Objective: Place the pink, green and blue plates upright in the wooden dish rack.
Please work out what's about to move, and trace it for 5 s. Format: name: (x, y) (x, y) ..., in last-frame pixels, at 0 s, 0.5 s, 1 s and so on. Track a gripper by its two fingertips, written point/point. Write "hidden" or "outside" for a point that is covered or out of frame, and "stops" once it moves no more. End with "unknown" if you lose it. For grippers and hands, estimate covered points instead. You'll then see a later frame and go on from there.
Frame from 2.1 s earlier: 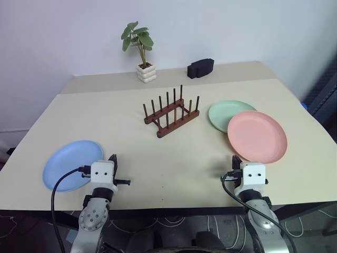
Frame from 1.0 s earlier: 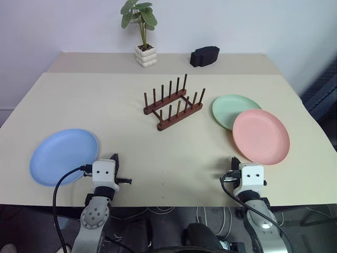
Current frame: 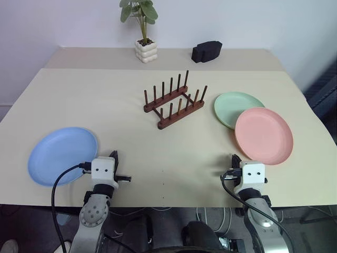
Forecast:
pink plate: (264, 135) (264, 135) (265, 135) (266, 135) (267, 135) (267, 134) (267, 134) (270, 133) (272, 133) (275, 133) (277, 133)
blue plate: (63, 156) (63, 155) (63, 155) (63, 155) (63, 155) (63, 155) (64, 154) (60, 155) (53, 154) stops
left gripper: (115, 151)/(117, 151) (117, 142)/(119, 142) (119, 135)/(121, 135) (120, 133)/(122, 133) (121, 132)/(124, 132) (122, 132)/(124, 132) (122, 131)/(125, 132) (116, 130)/(124, 131) (107, 126)/(130, 132) (113, 123)/(134, 130) (114, 125)/(134, 132)
right gripper: (233, 154)/(235, 154) (229, 148)/(231, 148) (225, 143)/(227, 142) (222, 139)/(224, 139) (220, 138)/(222, 137) (219, 137)/(221, 137) (217, 137)/(220, 136) (217, 135)/(225, 132) (212, 132)/(233, 126) (222, 134)/(244, 125) (225, 137)/(247, 129)

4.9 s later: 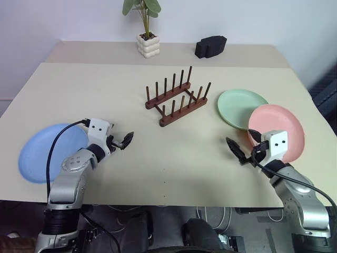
wooden dish rack: (177, 101) (177, 101) (178, 101) (181, 101) (181, 101) (183, 102) (173, 110) (178, 120) (192, 132) (198, 137) (198, 137)
left gripper: (113, 124)/(134, 132) (117, 128)/(137, 135) (127, 125)/(145, 134) (141, 117)/(156, 131) (159, 118)/(173, 132) (171, 116)/(181, 128) (154, 125)/(161, 134) (154, 134)/(159, 143) (165, 143)/(168, 152) (168, 146)/(170, 158) (164, 144)/(166, 163)
right gripper: (226, 137)/(248, 129) (222, 137)/(243, 129) (219, 139)/(241, 131) (217, 140)/(239, 131) (207, 152)/(228, 140) (208, 154)/(228, 142) (212, 161)/(232, 147) (214, 167)/(232, 153) (215, 173)/(232, 158) (222, 172)/(239, 158) (238, 165)/(256, 153)

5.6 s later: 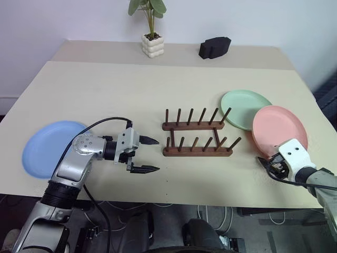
wooden dish rack: (198, 137) (198, 137) (198, 136) (199, 136) (199, 136) (199, 136) (199, 136) (199, 135) (196, 127) (193, 117) (193, 117)
pink plate: (280, 134) (284, 97) (285, 61) (271, 71) (283, 105) (280, 129) (279, 133) (278, 133) stops
left gripper: (160, 143)/(160, 169) (159, 142)/(161, 166) (159, 139)/(163, 163) (158, 136)/(163, 159) (160, 134)/(164, 157) (160, 134)/(165, 156) (163, 146)/(166, 158) (170, 158)/(171, 160) (172, 146)/(172, 148) (167, 136)/(168, 138) (168, 146)/(169, 148)
right gripper: (258, 157)/(276, 147) (266, 124)/(278, 119) (269, 92)/(283, 89) (261, 96)/(275, 93) (267, 127)/(275, 124) (260, 149)/(272, 137) (247, 157)/(258, 147) (232, 159)/(234, 157) (225, 147)/(227, 145) (223, 138)/(227, 135) (238, 145)/(248, 135)

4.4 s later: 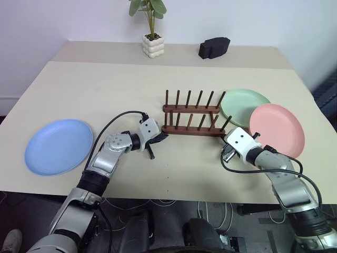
pink plate: (277, 132) (277, 132) (277, 132) (284, 132) (255, 102) (225, 73) (226, 80) (230, 97) stops
green plate: (246, 109) (246, 109) (246, 109) (248, 109) (248, 108) (249, 108) (249, 108) (250, 108) (253, 108) (250, 107) (257, 102)
left gripper: (167, 134)/(168, 135) (167, 145)/(168, 147) (171, 151)/(172, 153) (171, 151)/(171, 152) (170, 150)/(170, 152) (168, 149)/(169, 151) (167, 149)/(168, 150) (166, 145)/(167, 147) stops
right gripper: (221, 137)/(223, 135) (235, 143)/(242, 135) (249, 153)/(270, 138) (262, 148)/(265, 144) (241, 118)/(249, 115) (221, 89)/(233, 85) (224, 90)/(236, 87) (228, 92)/(246, 89) (263, 76)/(287, 68) (245, 131)/(264, 113) (246, 124)/(250, 121)

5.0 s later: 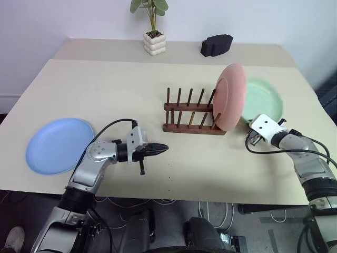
green plate: (257, 102) (324, 74) (263, 19) (210, 67) (203, 77) (201, 84) (199, 91) (198, 95) (198, 96) (200, 96) (203, 96)
blue plate: (60, 146) (58, 147) (59, 146) (59, 147) (59, 147) (57, 148) (55, 149) (54, 150) (55, 149) (82, 119) (115, 50)
left gripper: (168, 146)/(169, 148) (167, 144)/(168, 145) (169, 140)/(169, 142) (167, 141)/(168, 142) (161, 137)/(163, 139) (130, 121)/(139, 127) (99, 105)/(115, 115) (57, 104)/(76, 111) (45, 137)/(50, 137) (56, 111)/(58, 110) (76, 29)/(79, 28)
right gripper: (246, 124)/(250, 121) (296, 100)/(299, 96) (248, 47)/(265, 44) (205, 84)/(221, 82) (199, 88)/(214, 86) (195, 92)/(212, 81) (191, 96)/(209, 77) (186, 101)/(204, 78) (179, 105)/(195, 83) (177, 108)/(194, 86) (160, 102)/(169, 74)

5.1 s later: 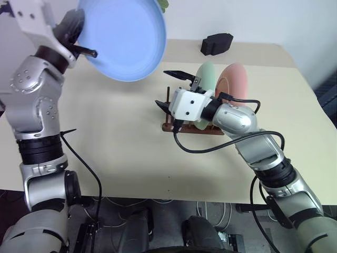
blue plate: (121, 35) (150, 42) (146, 45) (151, 31) (159, 42) (166, 68) (169, 71) (170, 73) (171, 86) (173, 93) (174, 94)
left gripper: (80, 11)/(83, 10) (110, 20)/(113, 20) (106, 23)/(110, 22) (75, 51)/(96, 49) (89, 96)/(109, 102) (126, 126)/(139, 141) (131, 126)/(144, 142) (133, 124)/(146, 140) (133, 124)/(146, 140) (132, 120)/(146, 136) (130, 115)/(145, 131)
right gripper: (155, 101)/(163, 71) (147, 91)/(151, 63) (149, 92)/(147, 86) (142, 73)/(145, 68) (146, 69)/(153, 65) (158, 77)/(168, 75) (164, 74)/(173, 73) (164, 73)/(174, 73) (161, 74)/(177, 74) (170, 69)/(192, 60) (187, 63)/(210, 41)

